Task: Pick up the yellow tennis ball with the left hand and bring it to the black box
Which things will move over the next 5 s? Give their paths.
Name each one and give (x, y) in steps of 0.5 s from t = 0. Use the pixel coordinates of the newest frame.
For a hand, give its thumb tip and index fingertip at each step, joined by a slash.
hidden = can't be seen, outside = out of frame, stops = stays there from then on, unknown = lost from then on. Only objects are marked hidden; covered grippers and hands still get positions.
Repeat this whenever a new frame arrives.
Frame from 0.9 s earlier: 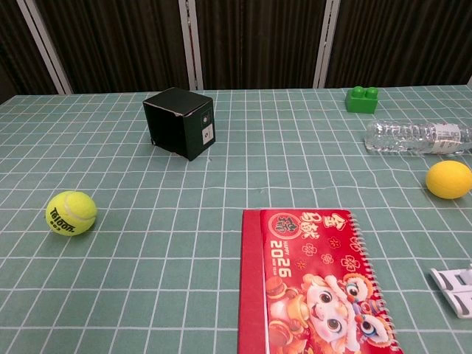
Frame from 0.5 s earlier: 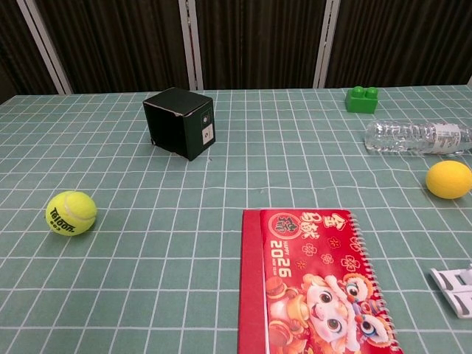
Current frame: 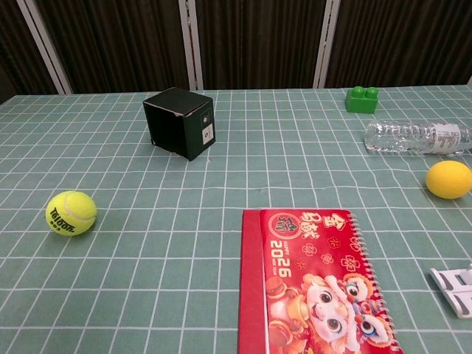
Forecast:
yellow tennis ball: (71, 213) (71, 213) (73, 212) (79, 206) (100, 184) (108, 175) (129, 161) (146, 152) (159, 144) (166, 136) (173, 132)
left robot hand: outside (30, 291)/(54, 262) (36, 295)/(56, 267) (43, 286)/(59, 262) (72, 263)/(86, 242) (82, 242)/(94, 224) (95, 222)/(105, 205) (115, 204)/(122, 188) (131, 191)/(140, 175) (139, 183)/(159, 162) (136, 178)/(164, 152)

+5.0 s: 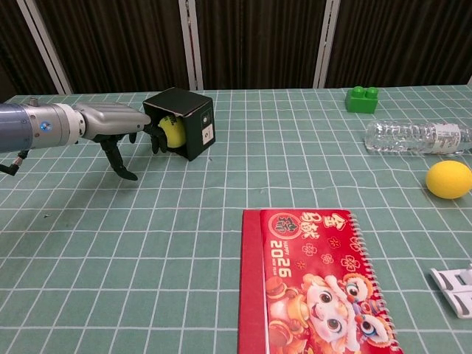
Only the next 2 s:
left robot hand: (136, 178)/(164, 152) (133, 177)/(167, 144) (133, 181)/(167, 144) (120, 197)/(158, 149) outside

